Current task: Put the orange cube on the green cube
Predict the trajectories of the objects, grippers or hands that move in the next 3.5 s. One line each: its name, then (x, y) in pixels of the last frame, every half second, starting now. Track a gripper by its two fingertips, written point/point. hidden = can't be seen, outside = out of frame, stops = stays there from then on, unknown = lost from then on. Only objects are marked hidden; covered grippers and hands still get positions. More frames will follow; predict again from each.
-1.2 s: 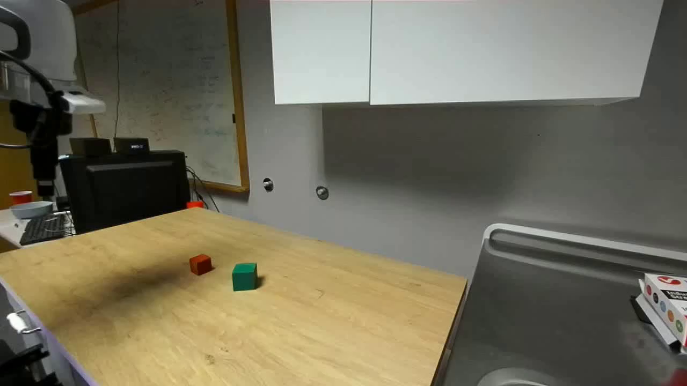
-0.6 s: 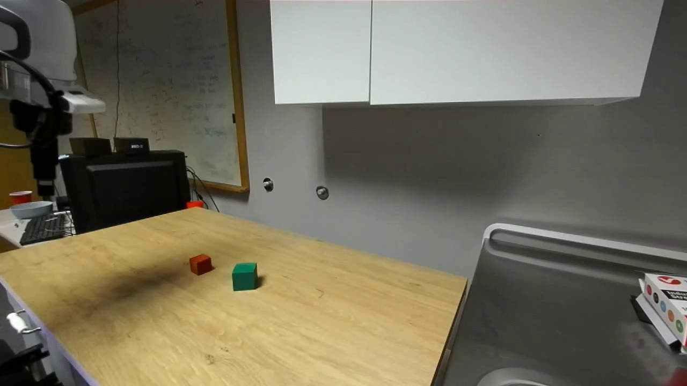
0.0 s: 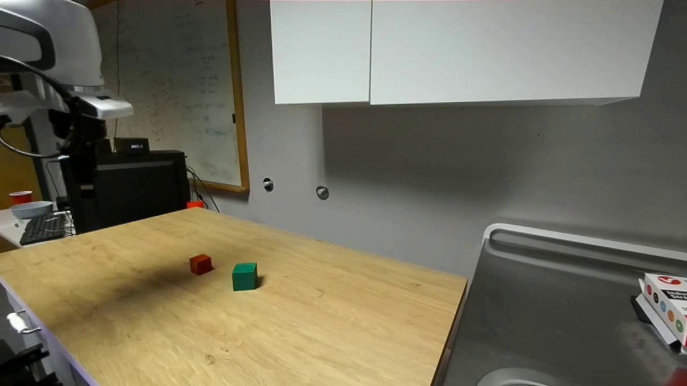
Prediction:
orange cube: (201, 264) (201, 264) (201, 264) (206, 260) (211, 257) (219, 254) (230, 254) (242, 254)
gripper: (90, 197)/(93, 178) (156, 220)/(158, 201) (187, 259)/(190, 243) (201, 269)/(201, 255) (207, 268)/(207, 262) (227, 254)/(227, 248) (248, 248)/(249, 241) (251, 258)/(254, 250)

